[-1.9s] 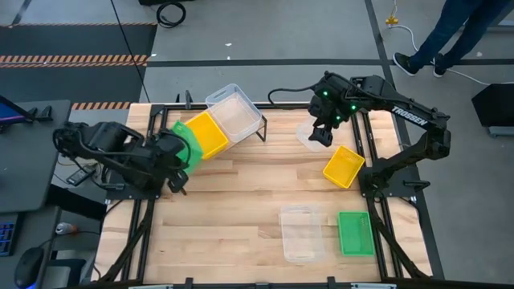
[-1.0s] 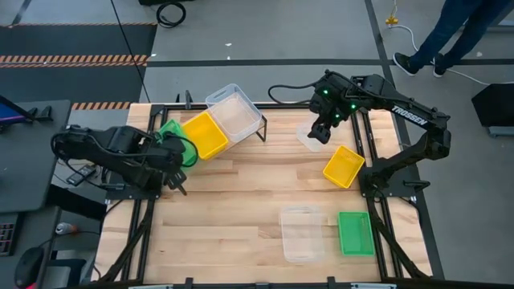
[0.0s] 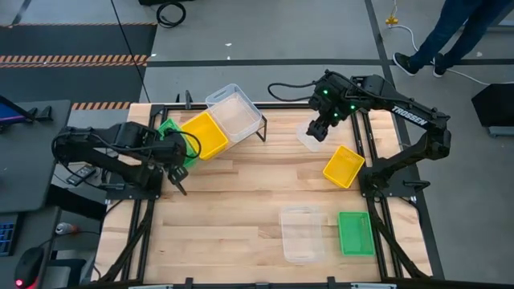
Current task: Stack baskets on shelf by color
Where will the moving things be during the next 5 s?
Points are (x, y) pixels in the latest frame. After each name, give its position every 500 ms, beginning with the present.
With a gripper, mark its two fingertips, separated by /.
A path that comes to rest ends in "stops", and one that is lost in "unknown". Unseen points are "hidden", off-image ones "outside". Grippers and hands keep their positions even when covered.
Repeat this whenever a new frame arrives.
clear plastic basket: (320, 128) (320, 128) (320, 128) (320, 128) (320, 128) (320, 128) (320, 128) (320, 127) (317, 120) (306, 92) (279, 68)
robot's left gripper: (179, 160)/(179, 161) (177, 162)/(179, 165) (179, 164)/(183, 169) (195, 150)/(198, 153) (214, 131)/(216, 135) (230, 140)/(232, 144) (236, 137)/(238, 140) (239, 139)/(242, 141) (243, 146)/(244, 147) (241, 145)/(243, 147) (240, 138)/(242, 140)
robot's right gripper: (307, 134)/(315, 124) (305, 133)/(313, 123) (306, 137)/(313, 127) (327, 159)/(336, 148) (339, 184)/(349, 174) (329, 188)/(338, 178) (314, 152)/(323, 144) (308, 148)/(315, 139) (312, 152)/(312, 151) (307, 119)/(307, 119) (284, 106)/(284, 105)

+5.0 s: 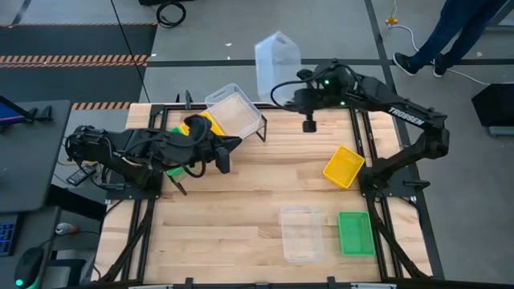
clear plastic basket: (279, 68) (247, 87) (239, 94) (242, 91) (243, 90) (236, 97) (231, 102) stops
robot's left gripper: (240, 138)/(242, 140) (236, 123)/(237, 124) (231, 120)/(232, 122) (231, 120)/(232, 122) (231, 120)/(232, 122) (231, 120)/(232, 122) (231, 122)/(232, 124) (228, 117)/(230, 119) (222, 93)/(226, 98) (192, 75)/(202, 85) (199, 73)/(210, 84)
robot's right gripper: (284, 106)/(284, 105) (259, 119)/(259, 119) (256, 122)/(256, 121) (257, 120)/(256, 117) (257, 119)/(256, 117) (256, 123)/(253, 115) (257, 121)/(253, 110) (264, 107)/(264, 95) (284, 127)/(288, 119) (285, 146)/(289, 138) (284, 154)/(288, 145)

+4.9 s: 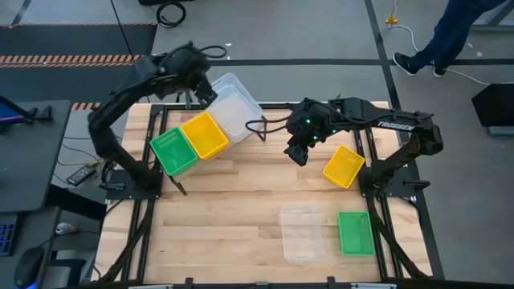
robot's left gripper: (197, 73)/(208, 84) (202, 74)/(211, 85) (201, 77)/(210, 88) (206, 82)/(214, 93) (210, 86)/(215, 91) (211, 89)/(212, 89) (211, 83)/(211, 83) (210, 89)/(210, 89) (212, 85)/(213, 86) (217, 84)/(218, 85) (237, 102)/(240, 107)
robot's right gripper: (284, 152)/(288, 144) (284, 155)/(288, 147) (285, 155)/(288, 147) (285, 155)/(289, 147) (284, 154)/(289, 146) (285, 154)/(288, 146) (285, 154)/(288, 145) (285, 154)/(288, 145) (285, 154)/(288, 146) (285, 155)/(289, 146) (299, 146)/(304, 138)

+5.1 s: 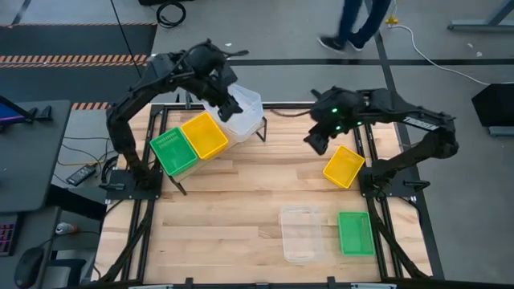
robot's left gripper: (238, 105)/(242, 112) (237, 113)/(245, 122) (237, 114)/(245, 124) (234, 109)/(243, 117) (241, 120)/(248, 128) (245, 123)/(246, 123) (241, 123)/(242, 124) (240, 123)/(242, 126) (239, 120)/(243, 126) (250, 105)/(254, 111) (259, 113)/(261, 120)
robot's right gripper: (303, 141)/(308, 133) (316, 131)/(322, 124) (319, 135)/(326, 125) (321, 138)/(328, 127) (324, 140)/(330, 129) (325, 140)/(332, 130) (325, 140)/(332, 130) (325, 140)/(332, 130) (325, 140)/(332, 131) (327, 151)/(334, 141) (335, 185)/(343, 176)

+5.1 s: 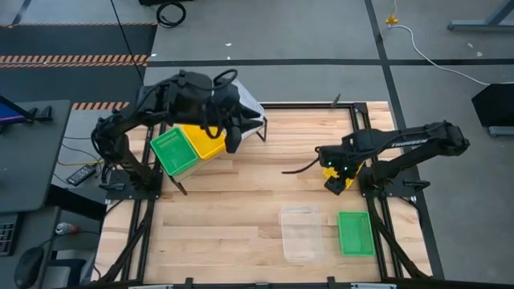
yellow plastic basket: (344, 167) (344, 167) (335, 170) (311, 172) (288, 174) (280, 176) (274, 180) (271, 189) (268, 185) (261, 176) (247, 163)
robot's left gripper: (260, 116)/(263, 124) (265, 133)/(266, 142) (264, 134)/(266, 143) (266, 128)/(269, 136) (250, 135)/(253, 142) (257, 149)/(257, 157) (268, 169)/(266, 179) (261, 189)/(258, 199) (259, 198)/(258, 199) (253, 185)/(253, 185) (236, 188)/(236, 189)
robot's right gripper: (334, 189)/(342, 180) (330, 186)/(339, 178) (323, 189)/(329, 183) (310, 188)/(310, 187) (296, 190)/(295, 190) (299, 192)/(298, 192) (296, 195)/(295, 194) (288, 199)/(287, 198) (285, 194)/(283, 190) (283, 192)/(279, 184) (279, 179)/(274, 161)

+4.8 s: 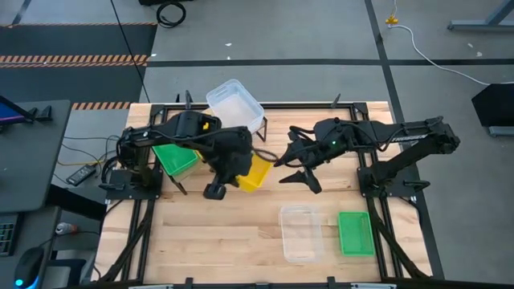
yellow plastic basket: (251, 169) (242, 154) (218, 132) (207, 124) (204, 127) (201, 127) (200, 127) (201, 129) (203, 131) stops
robot's left gripper: (238, 186)/(238, 186) (233, 172)/(233, 172) (217, 142)/(217, 143) (190, 150)/(190, 151) (195, 139)/(195, 139) (196, 140)/(193, 143) (196, 138)/(193, 143) (198, 139)/(193, 145) (201, 136)/(193, 147) (201, 132)/(194, 146) (204, 143)/(197, 156)
robot's right gripper: (279, 182)/(274, 168) (283, 178)/(278, 160) (289, 180)/(286, 163) stops

